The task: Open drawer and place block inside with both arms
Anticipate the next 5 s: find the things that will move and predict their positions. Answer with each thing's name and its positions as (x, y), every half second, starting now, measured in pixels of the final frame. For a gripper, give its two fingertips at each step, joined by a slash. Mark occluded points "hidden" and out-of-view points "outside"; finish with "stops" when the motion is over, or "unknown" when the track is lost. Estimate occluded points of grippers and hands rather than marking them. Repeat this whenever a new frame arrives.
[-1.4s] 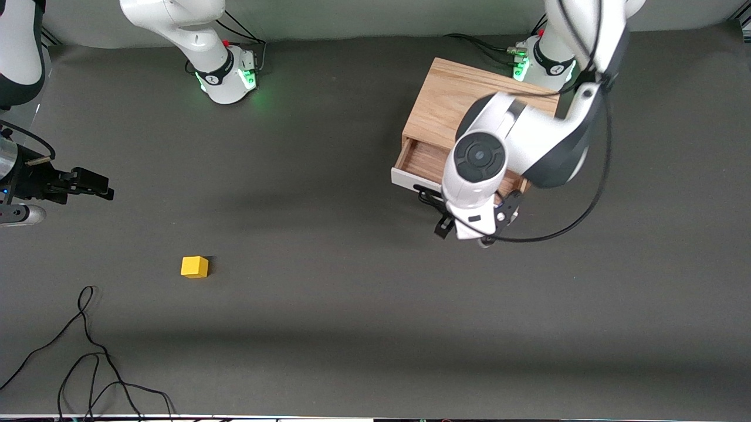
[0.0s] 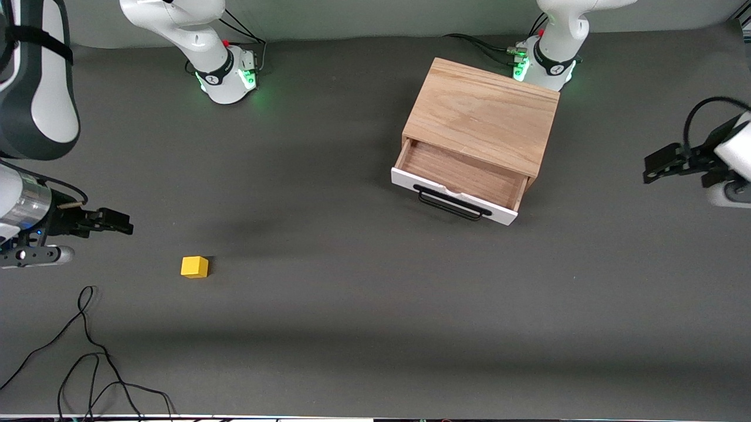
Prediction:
yellow block: (195, 267) (195, 267) (195, 267) (195, 267) (195, 267) (195, 267) (196, 267) (210, 260) (252, 237) (293, 214) (377, 181)
robot's left gripper: (647, 178)/(701, 182) (626, 169)/(677, 174) (646, 150)/(702, 151) (638, 150)/(693, 148) (646, 150)/(701, 147) (642, 146)/(696, 143) (639, 141)/(694, 139) (642, 142)/(697, 139) (641, 144)/(696, 141) stops
robot's right gripper: (90, 234)/(130, 231) (118, 258)/(154, 256) (160, 263)/(191, 261) (178, 266)/(209, 263) (185, 267)/(211, 265) (182, 268)/(212, 265) (188, 268)/(209, 266) (184, 267)/(202, 266) (201, 247)/(222, 249) (262, 215)/(284, 221) (377, 174)/(400, 178)

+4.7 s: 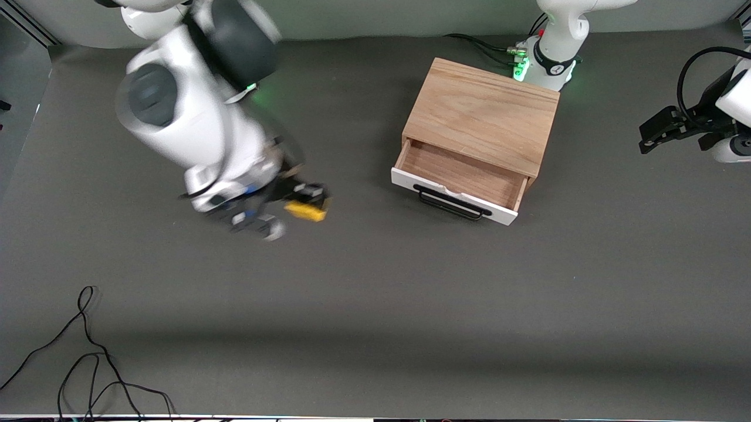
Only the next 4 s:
yellow block: (306, 207) (407, 170) (430, 157) (431, 159) (431, 163) (429, 169) stops
robot's right gripper: (296, 202)/(319, 208) (397, 166)/(420, 170) (418, 161)/(438, 167) (421, 158)/(441, 165) (421, 163)/(440, 169) (413, 167)/(443, 178) (391, 171)/(427, 184) (221, 197)/(261, 209) (91, 184)/(130, 189)

